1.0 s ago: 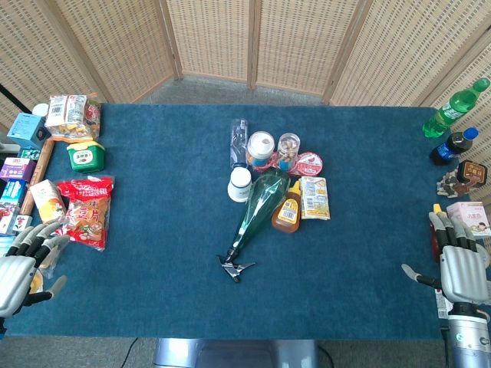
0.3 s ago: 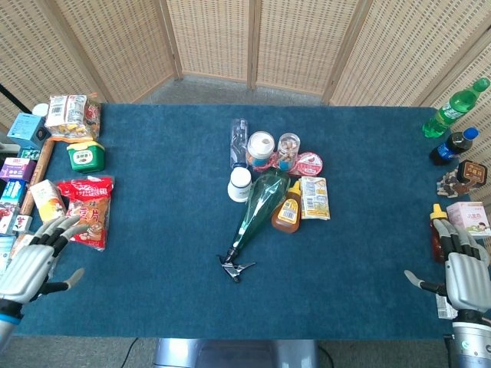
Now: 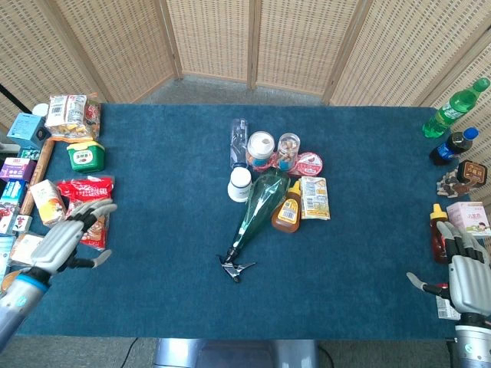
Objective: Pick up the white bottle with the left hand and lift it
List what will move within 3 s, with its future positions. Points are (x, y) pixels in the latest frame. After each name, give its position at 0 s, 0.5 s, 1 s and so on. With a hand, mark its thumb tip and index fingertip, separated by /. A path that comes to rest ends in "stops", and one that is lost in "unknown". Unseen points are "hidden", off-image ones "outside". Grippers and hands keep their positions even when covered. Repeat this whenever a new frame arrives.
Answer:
white bottle-like cup stack: (240, 185) (240, 185) (240, 185) (240, 185) (237, 187) (215, 179) (176, 156)
left robot hand: (110, 251)/(116, 206) (164, 220)/(170, 179) (211, 206)/(217, 167) (233, 198)/(237, 163) (240, 194)/(245, 172) (215, 186)/(219, 163) (168, 165)/(179, 137)
right robot hand: (407, 274)/(438, 223) (419, 278)/(453, 229) (433, 283)/(472, 235) (450, 290)/(489, 244) (458, 294)/(489, 253) (445, 291)/(489, 245) (434, 288)/(477, 241)

